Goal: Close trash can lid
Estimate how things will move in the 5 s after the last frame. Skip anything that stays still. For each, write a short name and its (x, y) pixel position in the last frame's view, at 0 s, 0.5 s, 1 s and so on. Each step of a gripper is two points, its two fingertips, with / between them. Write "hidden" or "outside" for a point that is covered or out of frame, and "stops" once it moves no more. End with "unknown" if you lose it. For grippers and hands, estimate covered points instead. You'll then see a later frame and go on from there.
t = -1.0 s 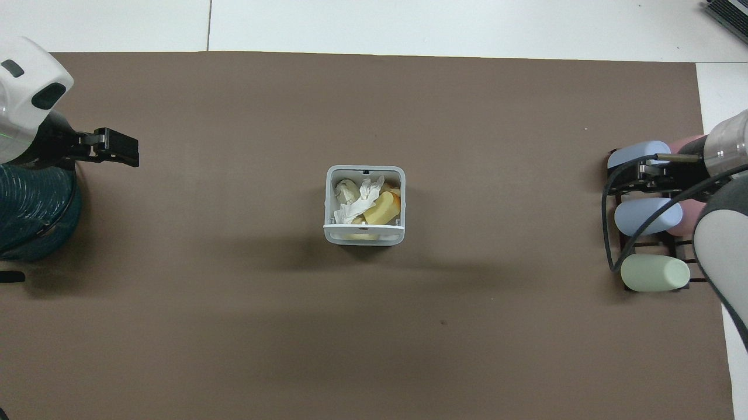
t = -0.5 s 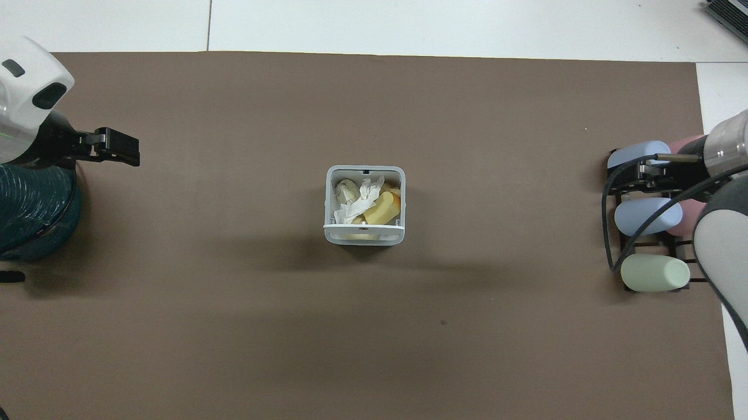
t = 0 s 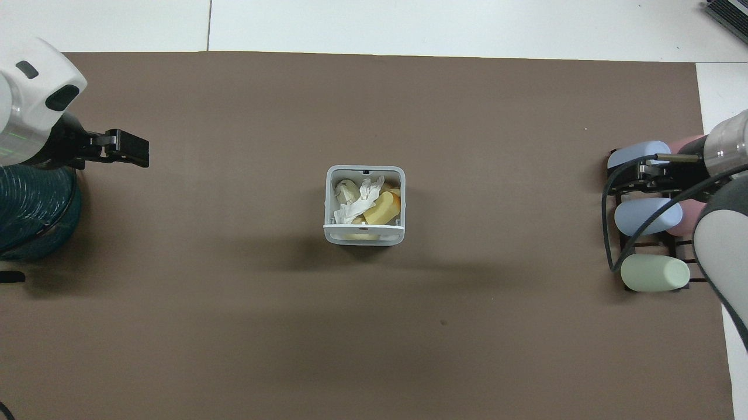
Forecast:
white trash can lid: (365, 233) (365, 233) (365, 233) (365, 232) (365, 224) (365, 210) stops
robot's left gripper: (180, 167)/(120, 166) (290, 227)/(240, 230) (342, 263)/(321, 265) (365, 240)/(360, 240) (357, 195)/(353, 196) (362, 182)/(359, 183) (365, 174)/(362, 175) (367, 173)/(360, 175) (317, 162)/(305, 166) (199, 148)/(181, 151) (107, 161)/(51, 168)

